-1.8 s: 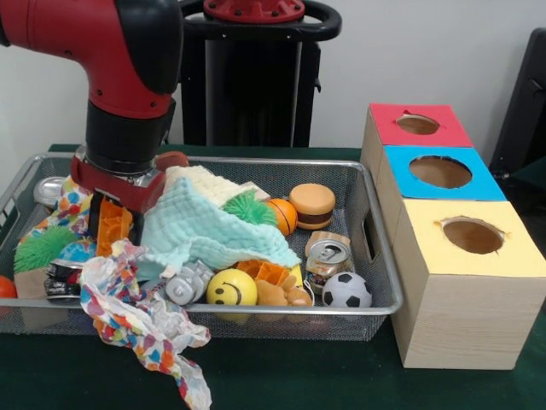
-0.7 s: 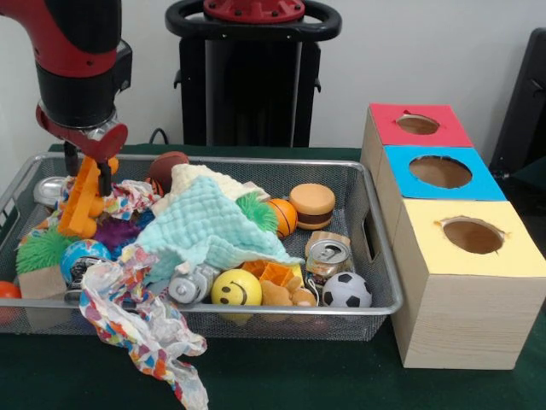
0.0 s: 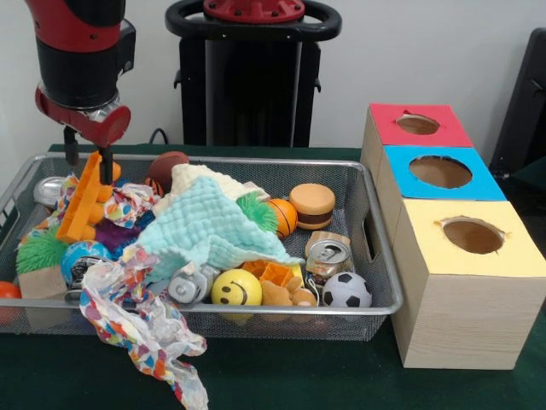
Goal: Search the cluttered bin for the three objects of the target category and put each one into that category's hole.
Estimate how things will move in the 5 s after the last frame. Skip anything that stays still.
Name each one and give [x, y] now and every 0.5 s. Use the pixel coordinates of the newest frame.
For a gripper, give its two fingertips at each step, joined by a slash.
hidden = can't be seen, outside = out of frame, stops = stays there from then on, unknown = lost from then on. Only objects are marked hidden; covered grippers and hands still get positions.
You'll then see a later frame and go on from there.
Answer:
light blue cloth: [203, 231] [203, 231] [203, 231] [203, 231] [203, 231] [204, 233] [206, 237] [200, 244] [197, 245] [190, 241] [177, 235]
polka-dot plastic wrapper: [141, 319] [141, 319] [141, 319] [141, 319] [141, 319] [140, 320] [140, 329] [109, 379] [108, 374] stops
gripper: [96, 178]/[71, 165] [106, 169]/[80, 156] [152, 177]/[124, 166] [224, 216]/[191, 208] [247, 244]/[215, 237] [243, 242]/[214, 233] [239, 239]/[211, 229] [224, 255]/[198, 244] [202, 251]/[202, 251] [201, 247]/[201, 247] [176, 222]/[176, 222]

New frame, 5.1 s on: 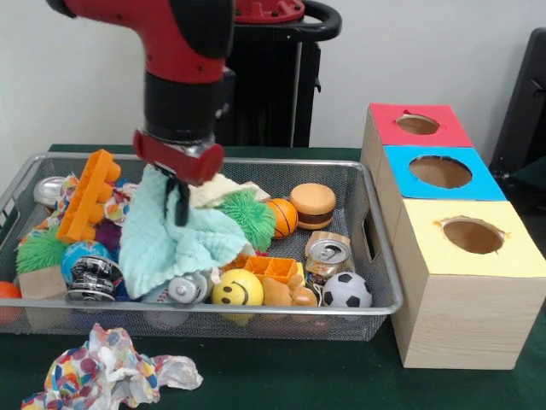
light blue cloth: [172, 234] [148, 241] [125, 236] [82, 227] [52, 222] [48, 219] [52, 221] [58, 233] [66, 235] [79, 227] [78, 230]
gripper: [167, 218]/[166, 218] [120, 207]/[120, 207] [72, 218]/[72, 218] [5, 222]/[5, 222] outside outside outside [31, 219]/[7, 203] [50, 223]/[27, 209] [117, 206]/[95, 193] [179, 196]/[154, 185]

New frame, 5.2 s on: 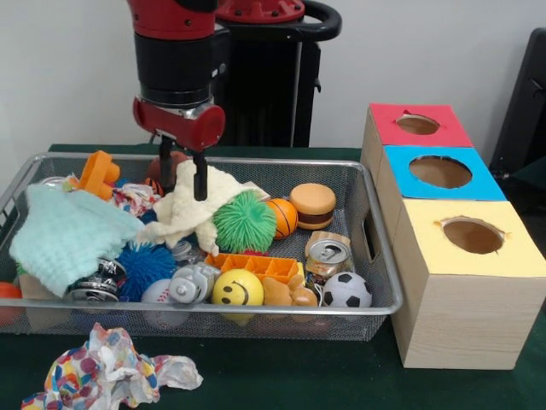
long orange toy block: [87, 196] [87, 196] [87, 196] [86, 196] [83, 196] [54, 199] [15, 216] [7, 220] stops
light blue cloth: [72, 237] [56, 244] [55, 246] [55, 246] [53, 246] [47, 251] [35, 262] [31, 266] [31, 266] [32, 266] [39, 269]
cream cloth: [196, 202] [195, 203] [195, 205] [192, 204] [185, 206] [148, 204] [82, 199] [72, 206] [86, 212] [92, 212] [98, 214]
crushed black can: [97, 281] [97, 280] [97, 280] [97, 280] [97, 280] [97, 280] [98, 280] [100, 280] [102, 280] [105, 281] [119, 286]
gripper: [193, 194]/[169, 183] [210, 190]/[186, 178] [204, 189]/[183, 176] [182, 197]/[177, 194] [173, 201]/[172, 200] [123, 189]/[122, 188] [62, 190]/[61, 189] [69, 206]/[50, 191] [80, 210]/[60, 196] [89, 200]/[68, 186] [101, 177]/[76, 164]

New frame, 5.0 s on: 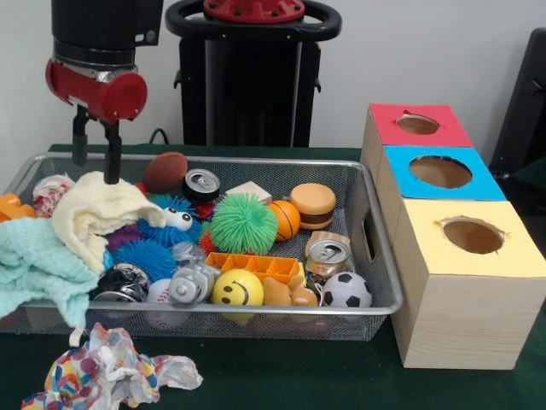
gripper: [100, 177]/[76, 164] [121, 183]/[96, 171] [152, 211]/[127, 201] [181, 228]/[156, 218] [200, 232]/[175, 222] [210, 241]/[184, 232] [213, 245]/[187, 236] [214, 246]/[188, 237] [213, 246]/[187, 237] [210, 245]/[184, 236] [203, 247]/[177, 238]

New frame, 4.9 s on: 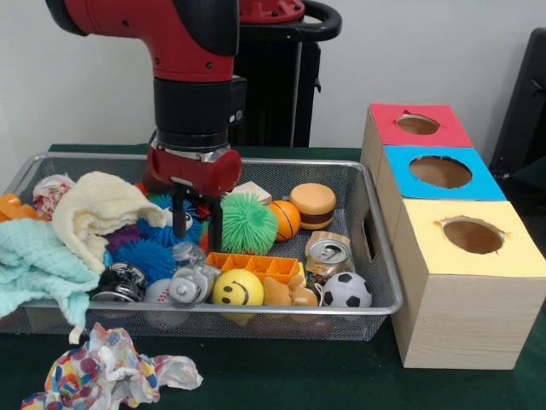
silver toy robot: [192, 283] [192, 283] [193, 283] [195, 281] [195, 278] [192, 276] [191, 275] [191, 273] [189, 271] stops
crushed black can: [119, 286] [119, 286] [118, 286] [114, 285] [114, 285] [112, 284] [112, 284] [111, 283] stops
white baseball: [166, 304] [166, 304] [163, 304] [160, 304] [159, 304] [159, 304] [158, 304] [157, 304] [154, 304] stops
gripper: [204, 247]/[178, 237] [202, 254]/[177, 245] [206, 267]/[181, 257] [207, 268]/[183, 257] [205, 264]/[180, 254] [200, 261]/[176, 250] [199, 260]/[175, 250] [198, 261]/[174, 250] [191, 258]/[168, 246] [189, 257]/[166, 245] [185, 258]/[163, 246]

